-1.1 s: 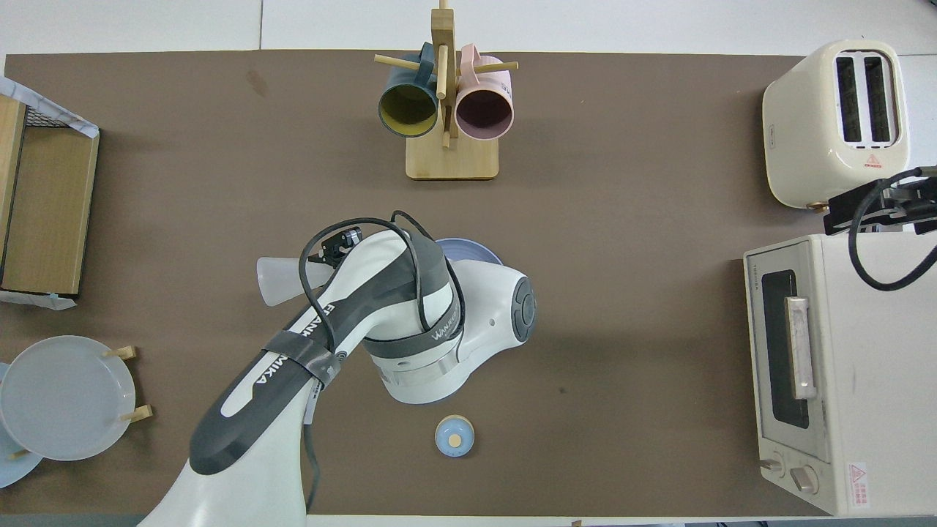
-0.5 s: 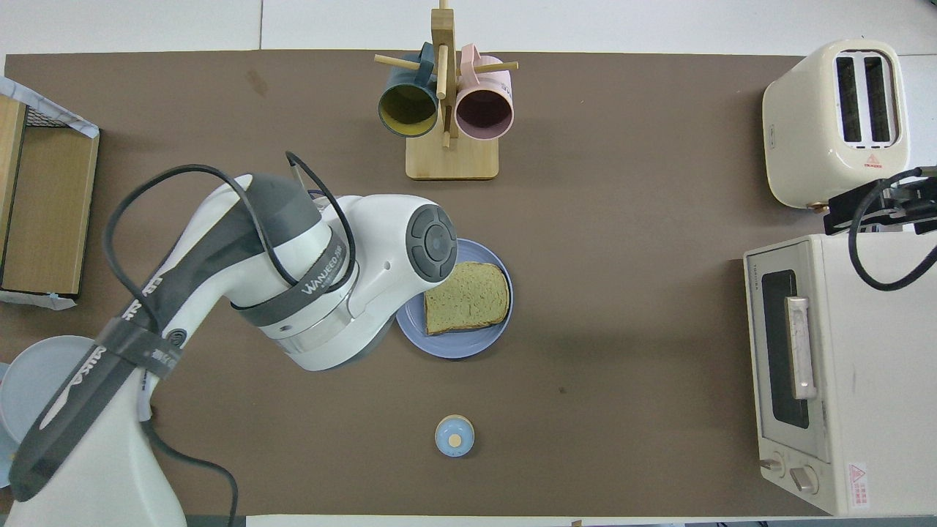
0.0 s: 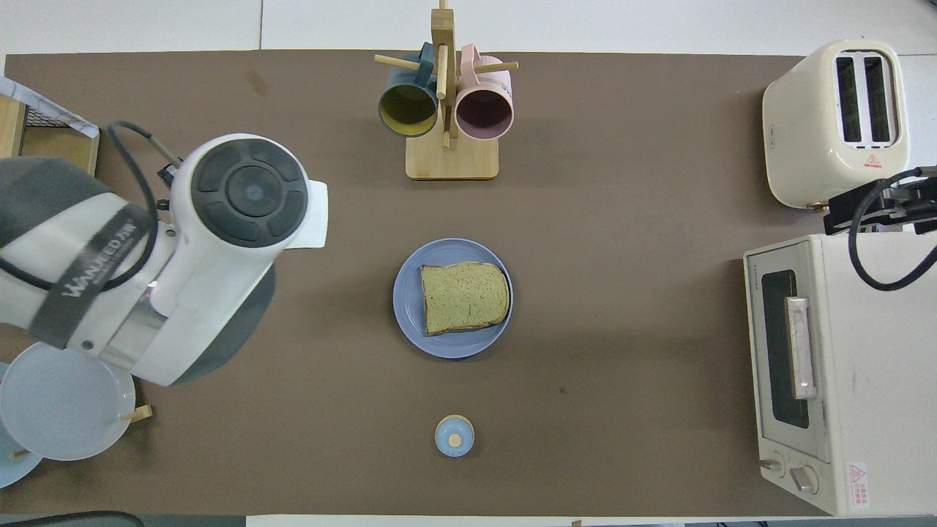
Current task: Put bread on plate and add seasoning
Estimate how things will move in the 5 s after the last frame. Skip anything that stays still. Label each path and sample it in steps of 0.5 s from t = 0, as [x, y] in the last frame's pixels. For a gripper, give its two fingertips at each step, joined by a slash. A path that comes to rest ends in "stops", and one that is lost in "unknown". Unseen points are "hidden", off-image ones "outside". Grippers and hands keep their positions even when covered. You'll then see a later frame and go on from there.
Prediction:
translucent squeeze bottle with blue cap: hidden [186, 222] [177, 197] [170, 162] [187, 154] [212, 154] [237, 149] [256, 149] [275, 153] [284, 157] [287, 162]
robot's left gripper: [219, 227]/[199, 208] [195, 227]/[167, 211] [192, 197]/[162, 188] [190, 162]/[163, 159] [209, 152]/[183, 151] [229, 149]/[206, 148] [252, 143]/[231, 142] [265, 143]/[245, 141] [291, 148]/[272, 146] [296, 150]/[270, 146] [306, 159]/[254, 150]

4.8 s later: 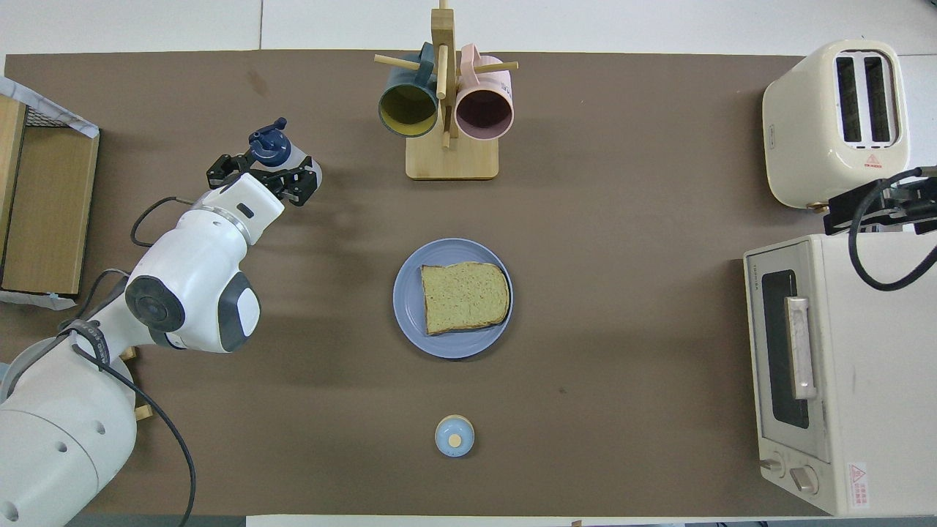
robot's left gripper: [304, 157]/[256, 149] [307, 164]/[255, 155] [306, 177]/[255, 168] [297, 188]/[244, 178] [273, 207]/[214, 194] [241, 217]/[175, 203] [185, 234]/[110, 223] [135, 264]/[55, 258] [87, 280]/[1, 279] [100, 266]/[15, 264] [96, 260]/[11, 257]

